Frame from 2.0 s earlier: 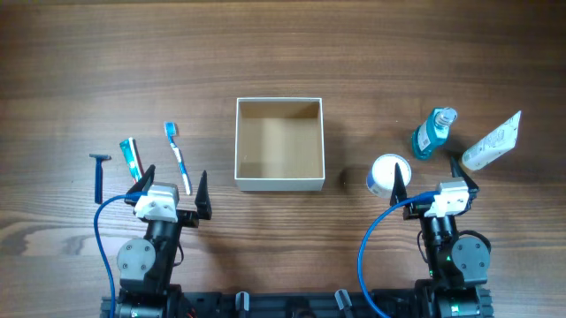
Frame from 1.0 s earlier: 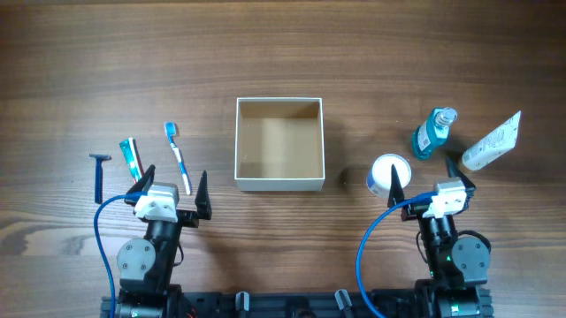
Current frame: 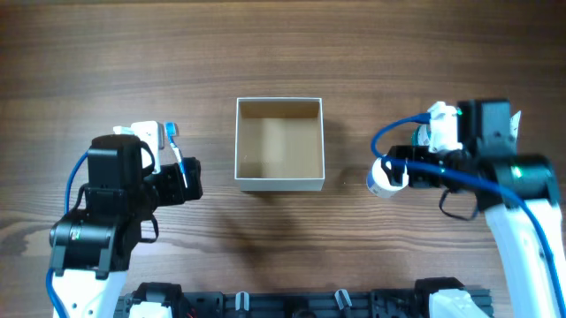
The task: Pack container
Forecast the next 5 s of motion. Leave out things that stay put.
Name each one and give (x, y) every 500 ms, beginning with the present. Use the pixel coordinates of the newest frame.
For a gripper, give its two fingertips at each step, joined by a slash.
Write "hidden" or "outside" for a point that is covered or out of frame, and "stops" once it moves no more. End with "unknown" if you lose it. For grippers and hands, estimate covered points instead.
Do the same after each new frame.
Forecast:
white round jar: (389, 176) (389, 176) (389, 176) (389, 176) (350, 140) (285, 99) (271, 113) (263, 122) stops
robot's left gripper: (148, 169)/(198, 165) (151, 170)/(200, 167) (151, 170)/(200, 167) (151, 170)/(200, 167) (151, 170)/(200, 167) (138, 176)/(186, 161) stops
robot's right gripper: (384, 164)/(430, 164) (379, 156)/(422, 162) (371, 165)/(413, 172) (376, 172)/(408, 178) (350, 125)/(388, 123) (266, 124)/(298, 110) (247, 127)/(275, 109) (245, 134)/(279, 110) (400, 56)/(456, 67) (421, 108)/(464, 126) (412, 122)/(454, 132)

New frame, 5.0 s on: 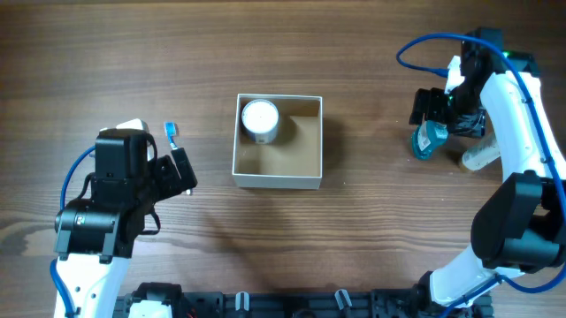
teal mouthwash bottle: (433, 133) (433, 134) (415, 120) (374, 84) (302, 106) (292, 117) (289, 117) stops
white lotion tube: (493, 143) (493, 143) (493, 143) (493, 143) (493, 143) (493, 143) (493, 143) (493, 143) (493, 143) (460, 132) (404, 115)
robot's right gripper: (412, 122)/(454, 132) (424, 125)/(445, 129) (427, 126)/(443, 129) (374, 84)/(394, 82) (291, 106)/(309, 105) (283, 107)/(300, 107) (275, 107)/(305, 107) (392, 47)/(448, 59) (499, 110)/(545, 138) (492, 133)/(504, 139) (483, 137)/(486, 139)

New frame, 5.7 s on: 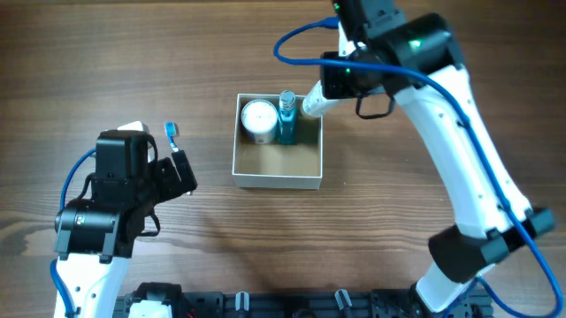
white lotion tube: (327, 90) (315, 96) (305, 101) stops
blue and white toothbrush: (179, 158) (179, 158) (179, 158) (179, 158) (179, 158) (179, 158) (179, 158) (179, 150) (181, 130) hidden hidden
robot's left gripper: (137, 179)/(185, 164) (137, 179)/(185, 164) (137, 179)/(185, 164) (137, 179)/(185, 164) (137, 179)/(185, 165) (152, 154)/(194, 135) (162, 165)/(199, 148) (178, 159)/(183, 157) (179, 154)/(179, 154) (288, 139)/(288, 140) (280, 144)/(280, 144)
robot's right gripper: (331, 83)/(335, 83) (316, 87)/(319, 87) (306, 94)/(310, 94) (298, 93)/(320, 90) (414, 65)/(459, 77) (398, 153)/(445, 162) (420, 151)/(464, 168) stops

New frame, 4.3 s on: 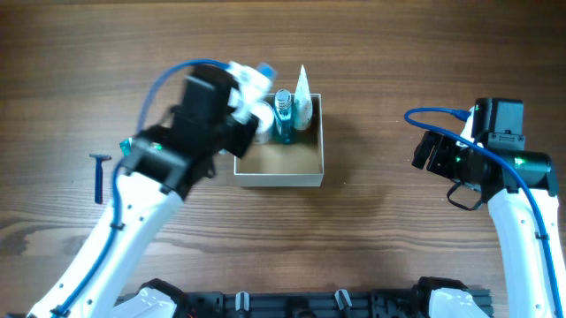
small teal toothpaste tube: (134, 166) (134, 166) (134, 166) (134, 166) (134, 166) (136, 168) hidden hidden hidden hidden (272, 148)
robot's left gripper: (244, 110)/(244, 111) (289, 148)/(289, 148) (279, 144)/(280, 145) (183, 114)/(231, 135) (121, 181)/(156, 158) (136, 173)/(145, 168) (149, 109)/(149, 109) (287, 152)/(287, 153) (281, 141)/(290, 164) (116, 110)/(167, 113) (85, 175)/(122, 156)

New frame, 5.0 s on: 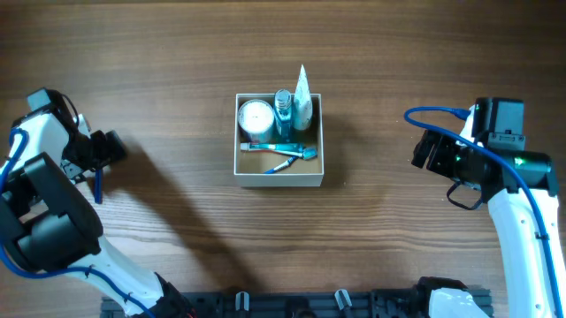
blue razor: (99, 178) (100, 177) (103, 175) (106, 174) hidden hidden (294, 168) stops
robot's left gripper: (85, 175)/(122, 156) (99, 176)/(118, 166) (104, 174)/(112, 170) (108, 172)/(109, 172) (221, 114)/(221, 115) (291, 152)/(291, 152) (275, 126)/(292, 168) (144, 80)/(193, 81) (154, 146)/(202, 152) (142, 177)/(193, 178) (142, 177)/(193, 178)
robot's right gripper: (418, 150)/(461, 167) (418, 150)/(461, 167) (418, 150)/(461, 167) (418, 150)/(461, 167) (418, 150)/(462, 167) (418, 150)/(462, 167) (417, 144)/(460, 160) (409, 70)/(456, 73) (424, 155)/(475, 160) (422, 173)/(473, 178) (416, 184)/(465, 185)

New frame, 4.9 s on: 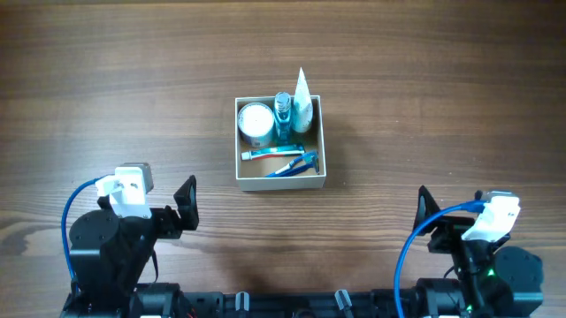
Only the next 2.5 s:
robot's left gripper: (142, 177)/(193, 178) (142, 177)/(192, 179) (142, 177)/(192, 179) (150, 165)/(200, 172) (157, 166)/(205, 174) (157, 167)/(205, 174)
robot's right gripper: (424, 186)/(476, 189) (397, 166)/(446, 159) stops

